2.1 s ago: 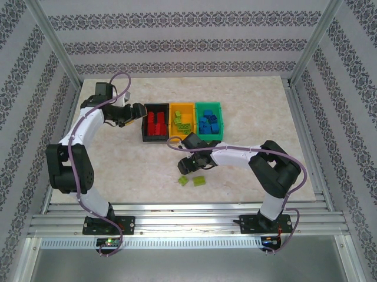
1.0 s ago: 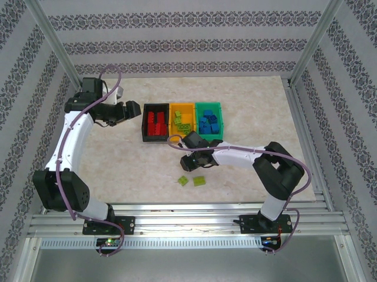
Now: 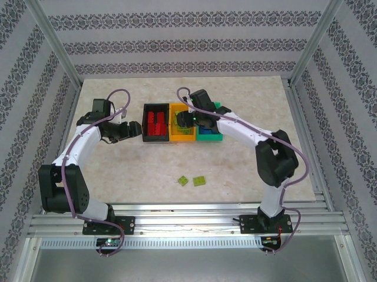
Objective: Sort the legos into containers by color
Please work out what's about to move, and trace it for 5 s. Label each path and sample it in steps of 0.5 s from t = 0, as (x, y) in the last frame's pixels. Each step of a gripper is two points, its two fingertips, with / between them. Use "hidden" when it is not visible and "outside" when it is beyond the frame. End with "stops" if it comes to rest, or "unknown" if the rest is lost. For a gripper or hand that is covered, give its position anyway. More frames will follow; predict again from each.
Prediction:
small square lime green lego: (183, 180) hidden hidden hidden hidden hidden hidden hidden (176, 115) stops
robot's right gripper: (179, 120)/(187, 119) (183, 147)/(192, 144) (182, 184)/(191, 177) (179, 186)/(187, 179) (181, 183)/(185, 180) (181, 167)/(185, 164) (184, 130)/(189, 129) (180, 120)/(189, 119) (192, 151)/(201, 148) (197, 175)/(206, 171) (197, 179)/(209, 175)

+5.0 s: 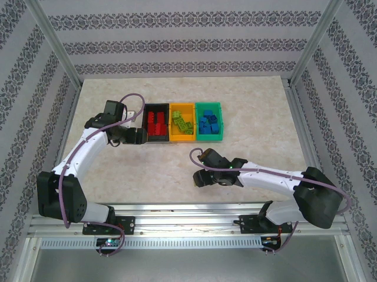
rectangular lime green lego: (199, 181) hidden hidden hidden hidden hidden (177, 125) stops
robot's left gripper: (128, 138)/(144, 138) (128, 138)/(144, 138) (129, 138)/(144, 138) (128, 138)/(144, 138) (128, 138)/(144, 138) (128, 138)/(144, 139) (126, 138)/(142, 139) (121, 134)/(138, 135) (109, 131)/(132, 131) (107, 149)/(128, 148) (111, 139)/(131, 139)
robot's right gripper: (197, 179)/(209, 175) (192, 183)/(204, 178) (192, 183)/(201, 179) (186, 161)/(195, 158) (180, 116)/(189, 115) (182, 117)/(194, 115) (188, 122)/(200, 119) (234, 124)/(256, 124) (262, 135)/(283, 141) (252, 131)/(273, 134) (245, 131)/(266, 131)

